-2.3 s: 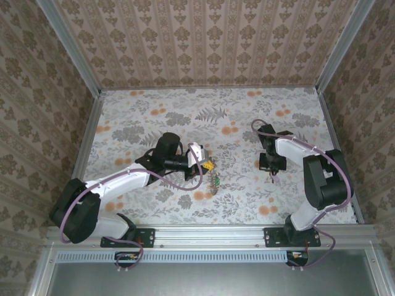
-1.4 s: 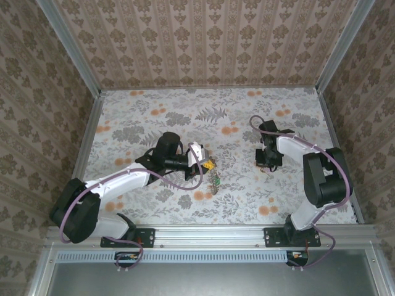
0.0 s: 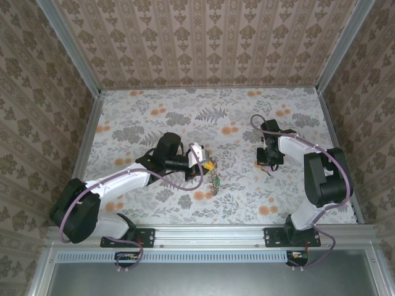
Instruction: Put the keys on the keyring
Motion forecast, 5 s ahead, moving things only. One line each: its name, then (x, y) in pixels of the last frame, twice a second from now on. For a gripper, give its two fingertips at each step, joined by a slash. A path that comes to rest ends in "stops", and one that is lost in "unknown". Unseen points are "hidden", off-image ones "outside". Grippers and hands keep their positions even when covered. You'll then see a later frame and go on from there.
key with pink tag: (265, 170) hidden (243, 158) (230, 164) (219, 165) (218, 163) (220, 163) (222, 163) (225, 166) (224, 171) (221, 170)
robot's right gripper: (264, 164)/(265, 164) (254, 150)/(255, 150) (243, 156)/(243, 155) (226, 166)/(226, 166) (217, 164)/(218, 163) (217, 161)/(218, 161) (221, 160)/(221, 160) (221, 163)/(223, 160) (228, 165)/(231, 159) (222, 170)/(224, 164) (220, 170)/(222, 164)

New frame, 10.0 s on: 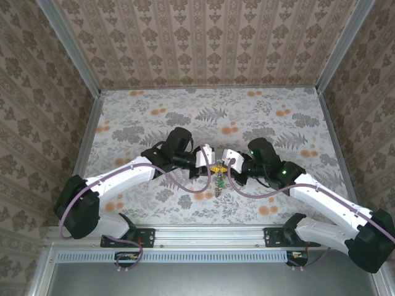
robot's right gripper: (221, 169)/(221, 168) (221, 168)/(221, 167) (222, 164)/(223, 161) (221, 166)/(222, 162) (219, 164)/(220, 162) (220, 164)/(220, 163) (222, 166)/(222, 166) (223, 167)/(223, 167) (221, 167)/(222, 165) (223, 167)/(224, 162) (224, 167)/(226, 160)

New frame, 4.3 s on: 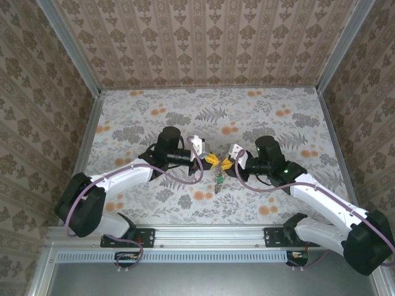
robot's left gripper: (218, 163)/(218, 163) (217, 162)/(217, 162) (215, 165)/(215, 165) (215, 166)/(215, 166) (216, 167)/(216, 167) (217, 167)/(217, 167) (215, 165)/(215, 170) (217, 165)/(217, 171) (217, 168)/(217, 170) (219, 167)/(219, 167) (218, 163)/(218, 163)
robot's right gripper: (222, 167)/(223, 164) (224, 167)/(226, 161) (225, 163)/(227, 157) (223, 167)/(225, 160) (219, 168)/(221, 162) (219, 167)/(219, 166) (220, 169)/(220, 169) (220, 169)/(220, 169) (220, 169)/(220, 169) (221, 169)/(222, 166) (220, 165)/(220, 162)

